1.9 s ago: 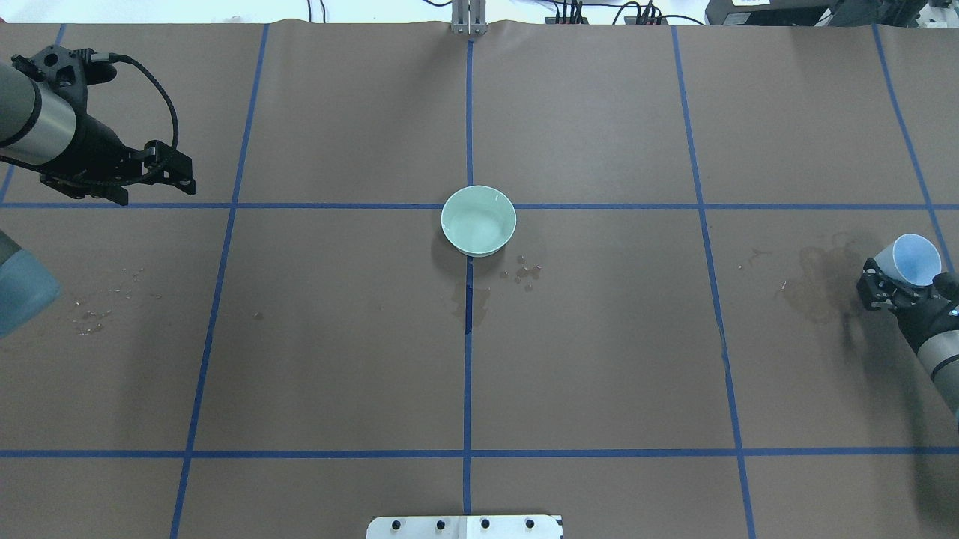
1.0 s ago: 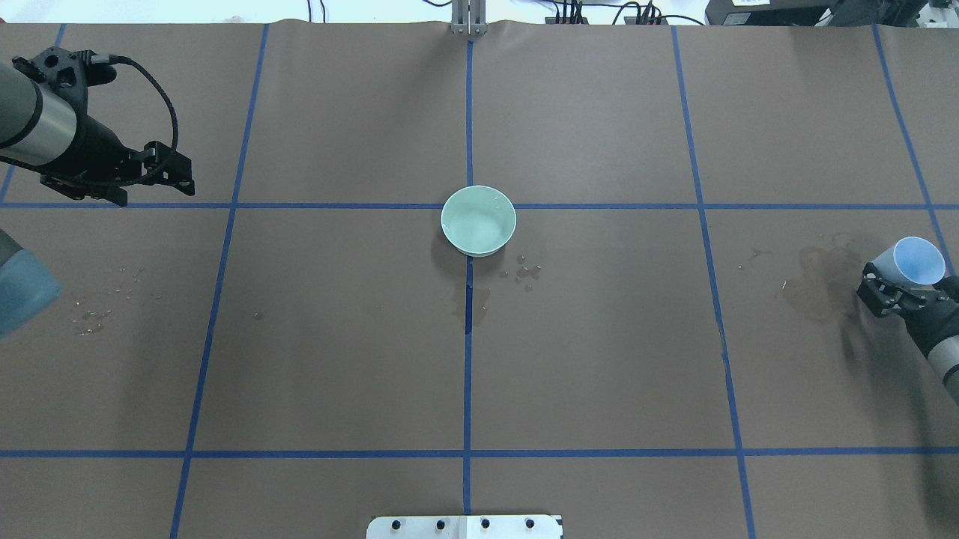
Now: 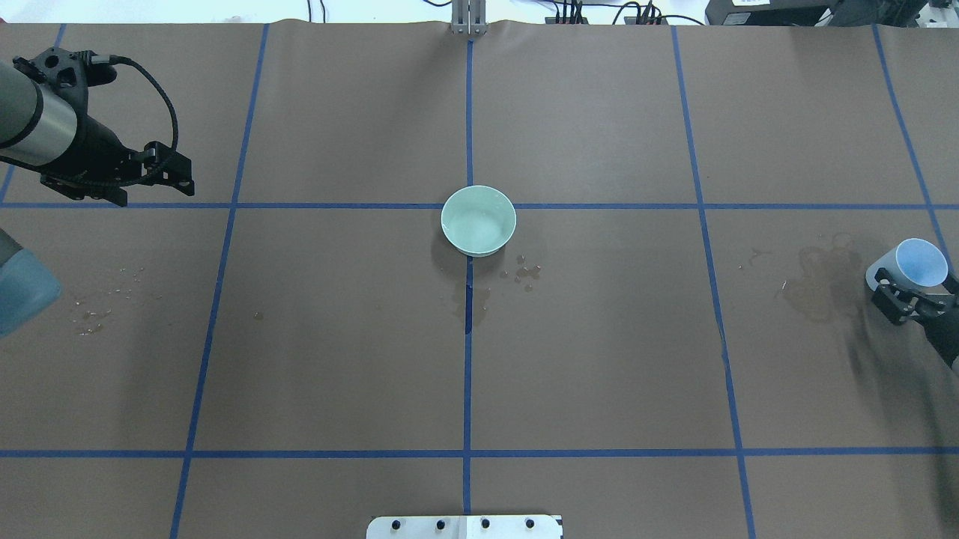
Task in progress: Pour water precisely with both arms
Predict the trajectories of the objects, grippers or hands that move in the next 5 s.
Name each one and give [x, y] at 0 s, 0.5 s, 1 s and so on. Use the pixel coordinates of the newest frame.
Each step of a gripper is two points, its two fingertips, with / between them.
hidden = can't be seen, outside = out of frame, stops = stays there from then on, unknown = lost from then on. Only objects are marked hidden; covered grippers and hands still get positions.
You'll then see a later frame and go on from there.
robot's left gripper: [127, 199]/[189, 190] [127, 199]/[189, 190] [127, 199]/[190, 189] [128, 199]/[190, 190] [132, 198]/[194, 189] [167, 196]/[229, 183] [263, 193]/[321, 173] [356, 175]/[412, 153] [400, 200]/[453, 183] [418, 227]/[470, 213] [421, 224]/[466, 212]
robot's right gripper: [879, 271]/[938, 272] [877, 272]/[934, 272] [891, 277]/[950, 277] [895, 278]/[954, 277] [888, 277]/[948, 271] [901, 253]/outside [932, 218]/outside outside outside outside outside

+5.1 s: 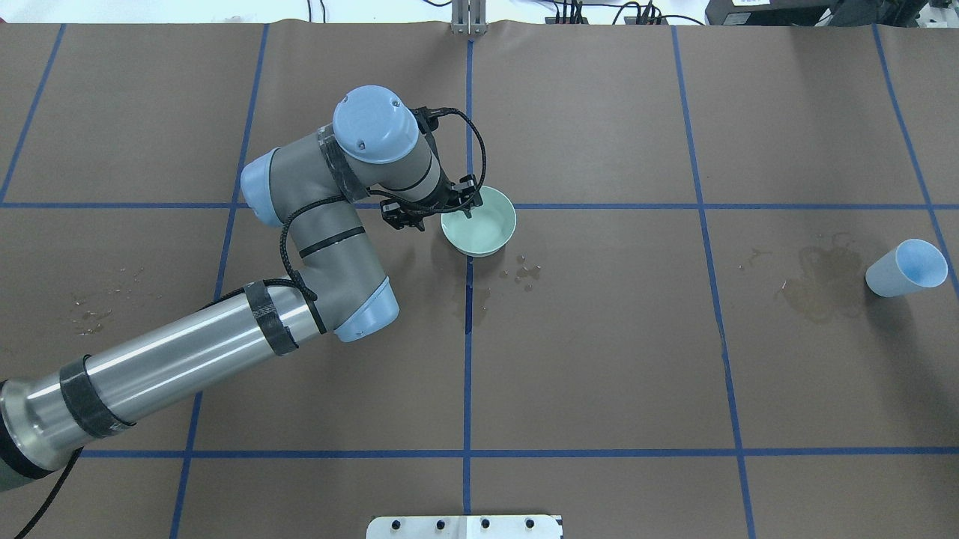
pale green bowl: [478, 220] [478, 219] [473, 212] [382, 223] [290, 233] [204, 242] [171, 238] [149, 243] stops
robot's left gripper: [421, 224]/[465, 212] [426, 221]/[460, 212] [445, 215]/[448, 214] [417, 189]/[419, 189] [273, 217]/[274, 217] [169, 245]/[170, 245] [123, 239]/[124, 239] [113, 246]/[114, 246] [111, 246]/[116, 246] [78, 235]/[126, 230] outside/[46, 195]

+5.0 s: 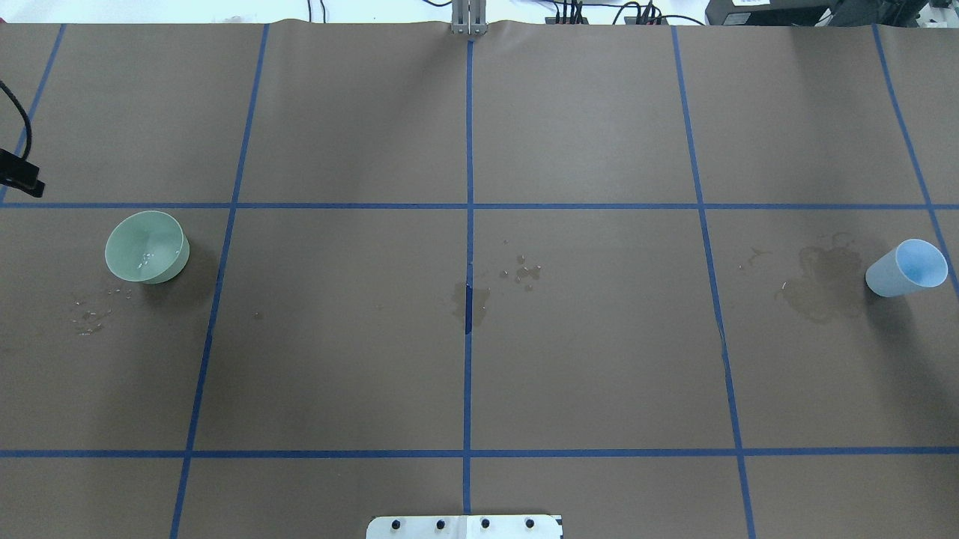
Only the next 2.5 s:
robot's left gripper: outside/[32, 191] outside outside outside stops

